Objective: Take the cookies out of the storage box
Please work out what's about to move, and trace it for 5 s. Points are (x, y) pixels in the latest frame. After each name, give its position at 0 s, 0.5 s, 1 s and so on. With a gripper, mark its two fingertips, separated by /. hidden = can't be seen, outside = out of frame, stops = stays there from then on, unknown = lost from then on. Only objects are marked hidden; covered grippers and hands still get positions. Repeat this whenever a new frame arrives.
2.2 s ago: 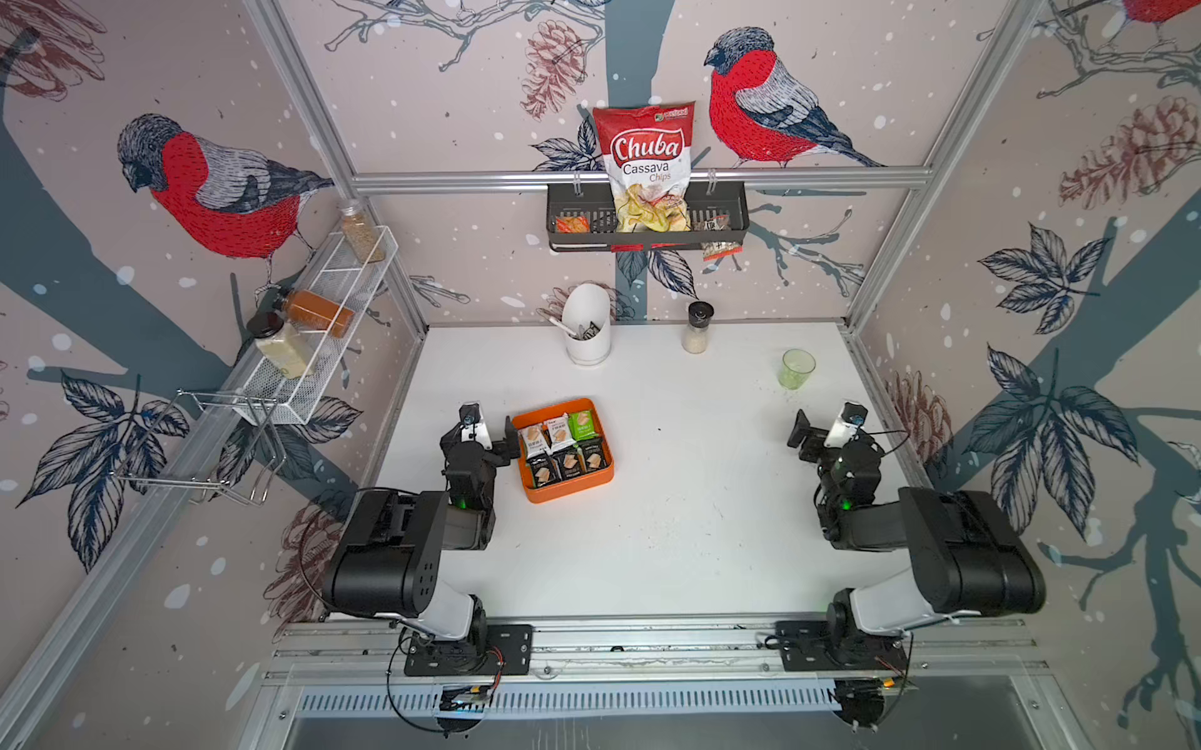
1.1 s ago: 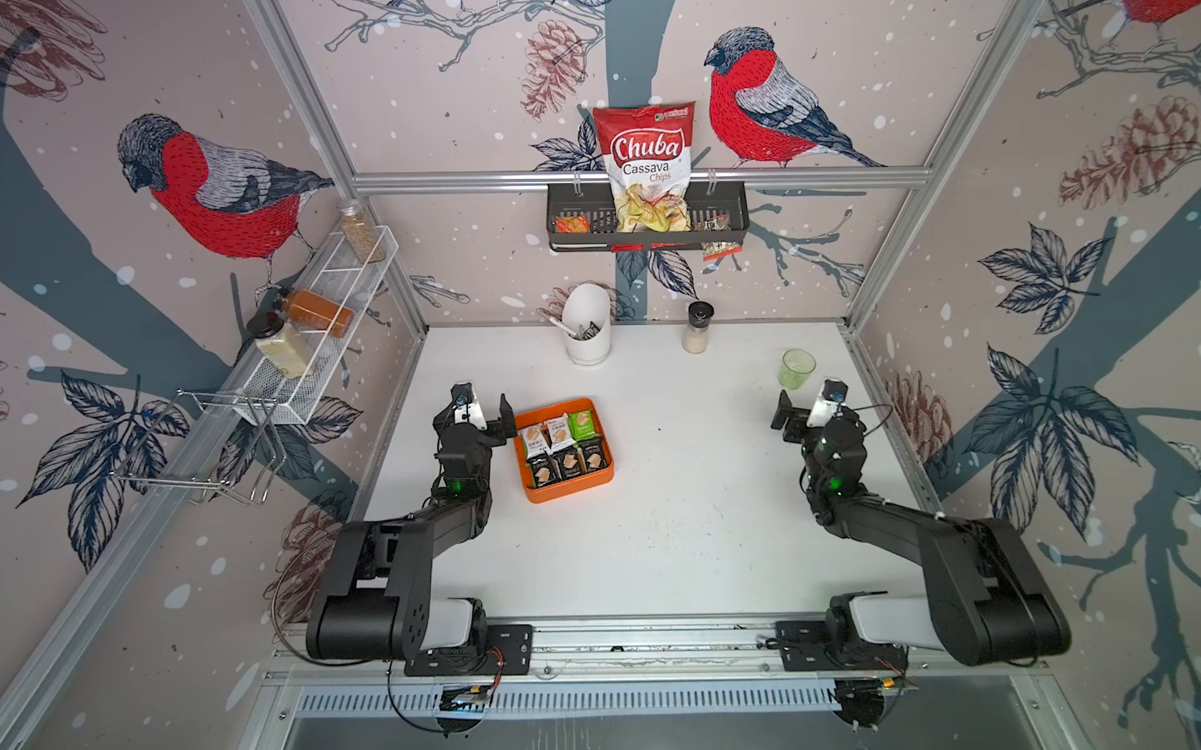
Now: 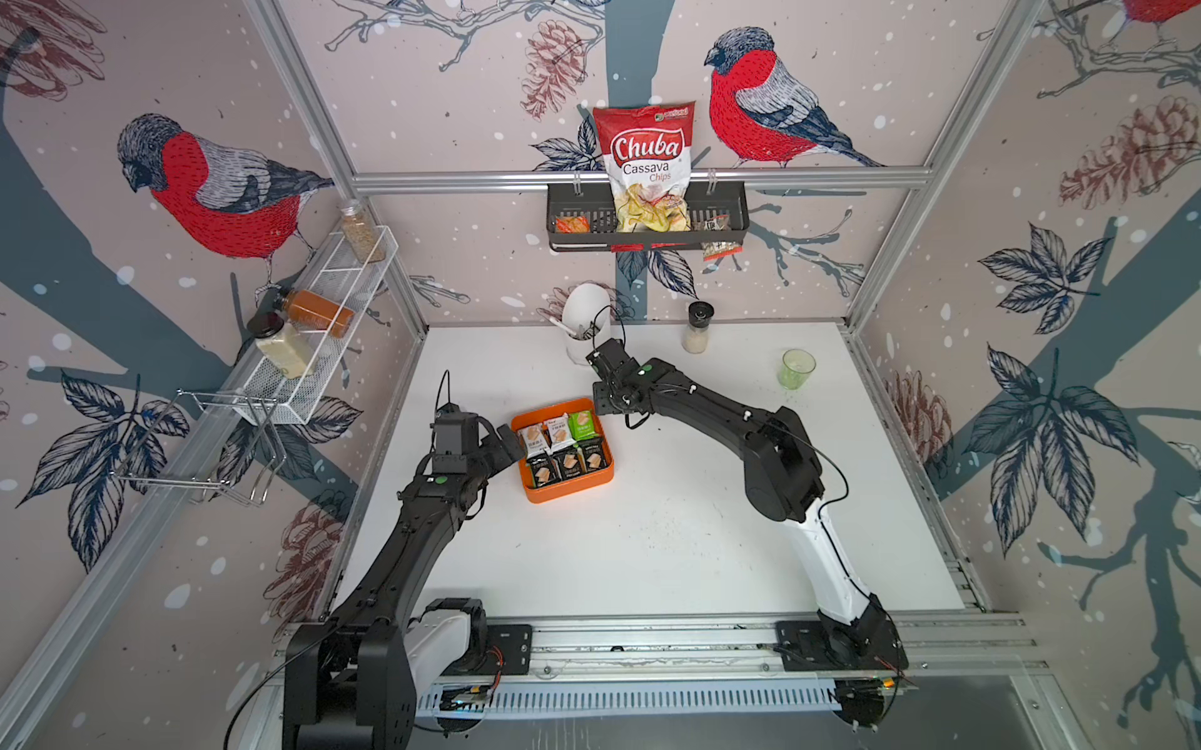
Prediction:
orange storage box: (563, 448) (563, 448) (563, 448) (584, 456) (633, 482) (669, 487) stops
white cookie packet: (559, 433) (559, 433) (559, 433) (579, 439) (626, 462) (663, 468) stops
green cookie packet: (582, 426) (582, 426) (582, 426) (601, 432) (650, 456) (688, 465) stops
robot's left gripper: (477, 460)/(515, 437) (473, 471)/(512, 447) (473, 471)/(511, 447) (480, 472)/(519, 449) (506, 473)/(543, 451) (540, 486)/(577, 466) (545, 491)/(582, 467) (552, 480)/(590, 459) (553, 456)/(592, 441) stops
robot's right gripper: (599, 401)/(624, 398) (593, 422)/(610, 419) (596, 426)/(603, 424) (614, 427)/(616, 426) (673, 462)/(675, 461) (712, 473)/(714, 473) (712, 465)/(725, 464) (692, 456)/(723, 454) (651, 458)/(682, 455) stops

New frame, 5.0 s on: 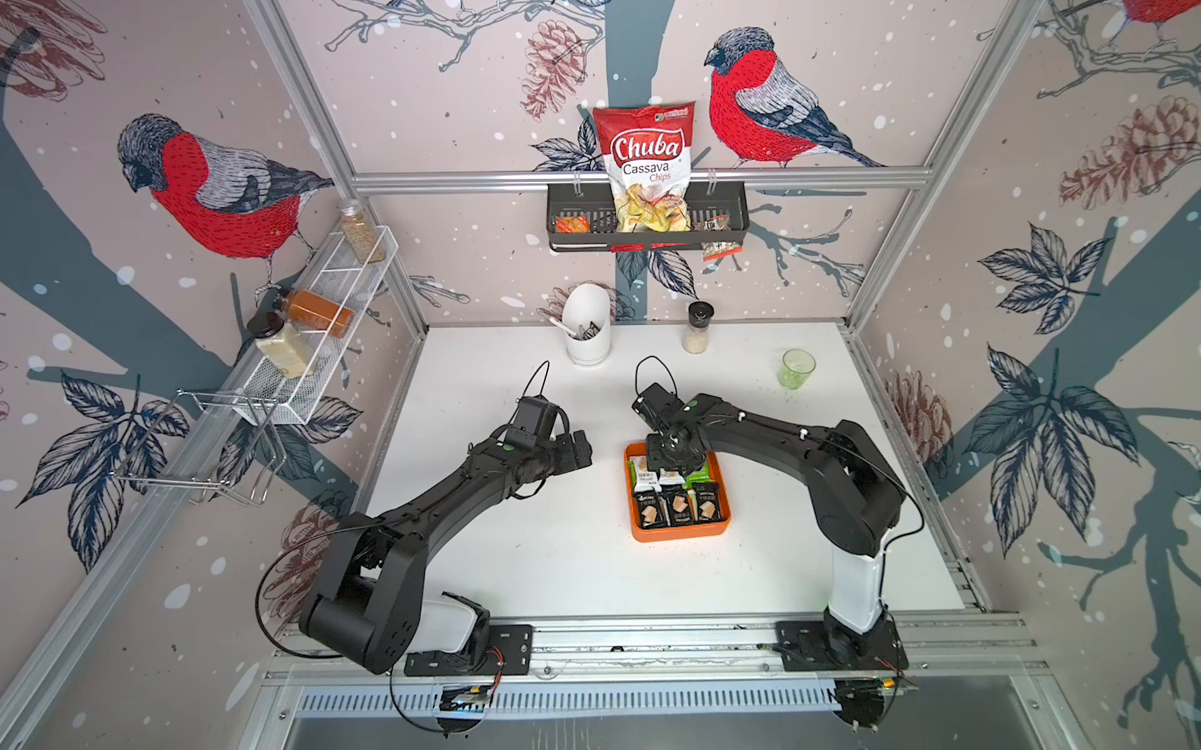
white cookie packet: (670, 471) (670, 471) (669, 468) (669, 466) (668, 463) (684, 432) (691, 403) (682, 401) (681, 401) (681, 401) hidden
robot's right gripper: (653, 463)/(679, 463) (657, 462)/(683, 461) (658, 462)/(679, 462) (659, 458)/(676, 458) (657, 455)/(675, 455) (675, 419)/(693, 422) (685, 390)/(701, 392) (674, 396)/(690, 396) (664, 393)/(691, 393) (666, 396)/(691, 395) (661, 448)/(682, 446)

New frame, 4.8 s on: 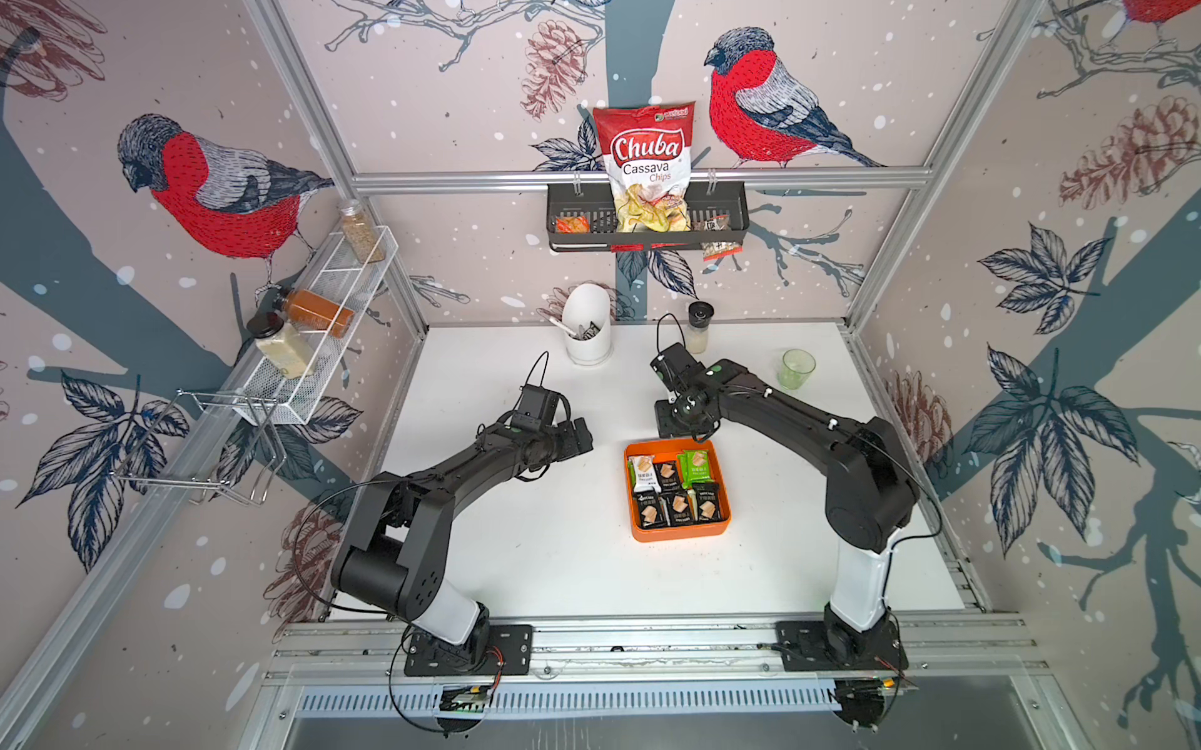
black cookie packet: (668, 474) (668, 474) (668, 475) (668, 476) (668, 478) (668, 478) (670, 472) (672, 467) (708, 440) (735, 416) (721, 405)
robot's right gripper: (660, 429)/(682, 427) (659, 468)/(678, 467) (656, 472)/(676, 471) (652, 475)/(676, 473) (656, 476)/(683, 473) (654, 475)/(678, 472) (657, 474)/(675, 472) (659, 461)/(677, 460) (693, 434)/(712, 436) (727, 403)/(745, 407) (711, 396)/(728, 398)

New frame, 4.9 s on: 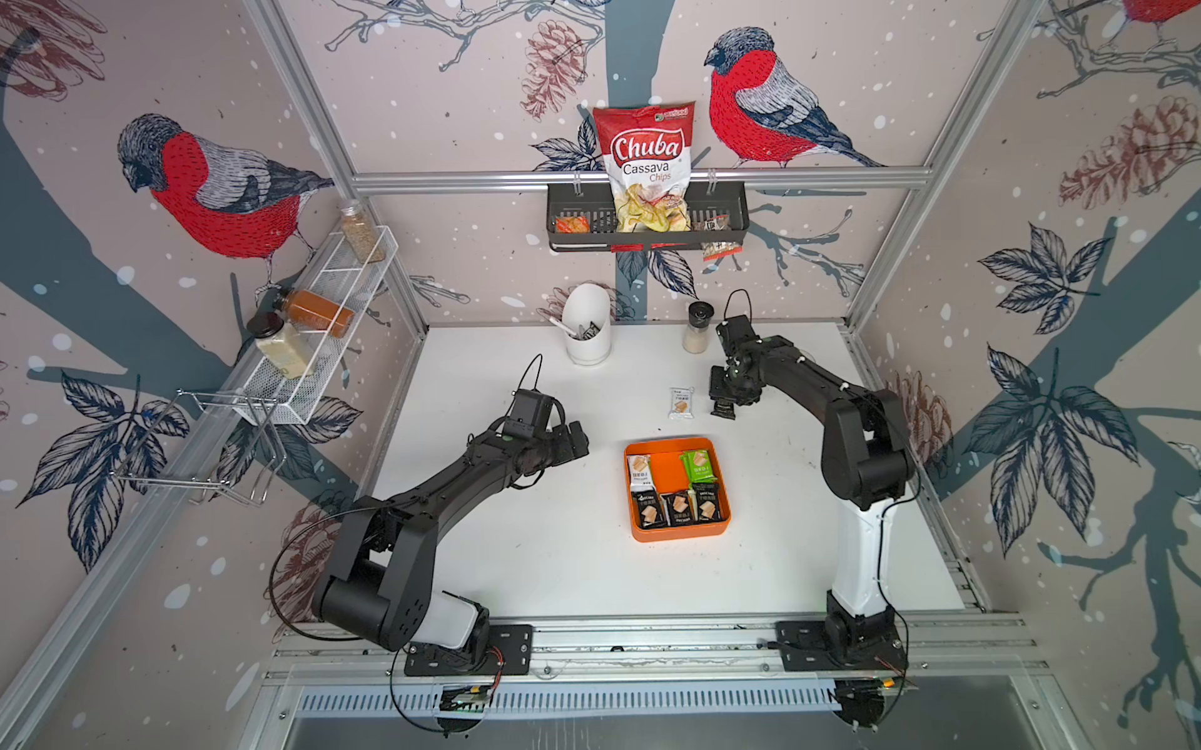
robot's right gripper: (713, 396)/(730, 398) (705, 398)/(723, 401) (693, 391)/(724, 393) (682, 408)/(714, 406) (665, 456)/(695, 450) (677, 468)/(707, 463) (673, 467)/(702, 464) (673, 459)/(705, 457) stops

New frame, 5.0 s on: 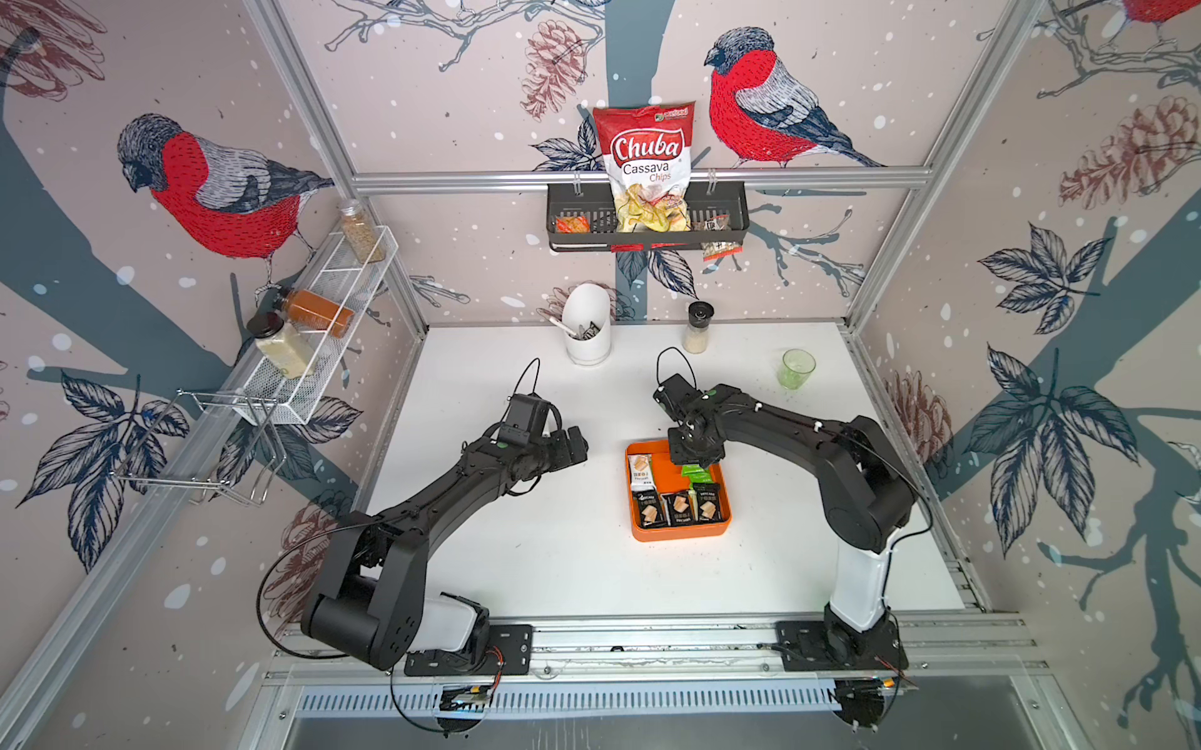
green cookie packet: (694, 467) (702, 455) (733, 444) (767, 433) (758, 420) (755, 419) (754, 418) hidden hidden hidden hidden
robot's right gripper: (680, 458)/(699, 457) (676, 449)/(695, 450) (734, 437)/(752, 443) (758, 419)/(775, 424) (749, 411)/(766, 416) (735, 407)/(768, 413) (719, 414)/(754, 418) (680, 431)/(714, 430) (664, 457)/(694, 453) (676, 463)/(707, 460) (674, 462)/(704, 461)

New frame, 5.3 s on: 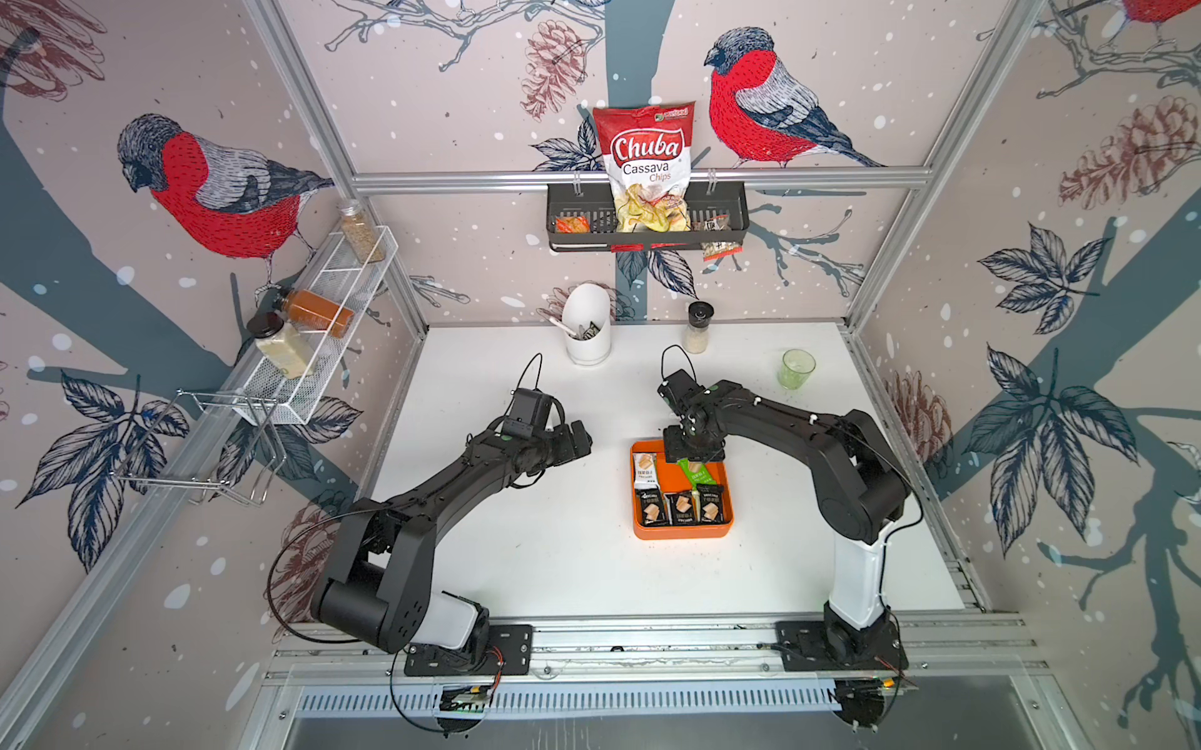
orange storage box: (681, 487) (683, 487) (685, 486) (685, 486) (685, 486) (685, 486) (685, 486) (685, 486) (677, 486) (665, 486) (652, 486)
green cookie packet: (698, 471) (701, 472) (702, 473) (696, 473) (695, 463) (731, 456) (758, 462) stops
robot's left gripper: (553, 456)/(590, 441) (552, 457)/(589, 441) (553, 455)/(590, 440) (553, 452)/(591, 437) (553, 454)/(590, 440) (553, 455)/(591, 440) (553, 455)/(590, 440) (552, 456)/(589, 440) (555, 451)/(592, 437) (555, 443)/(593, 431) (579, 444)/(609, 438)
robot's right gripper: (670, 458)/(701, 457) (680, 467)/(711, 459) (681, 470)/(704, 464) (681, 463)/(699, 459) (677, 450)/(696, 447) (714, 433)/(733, 435) (752, 446)/(771, 451) (742, 450)/(773, 455) (724, 490)/(756, 489) (698, 479)/(730, 480) (705, 422)/(735, 430)

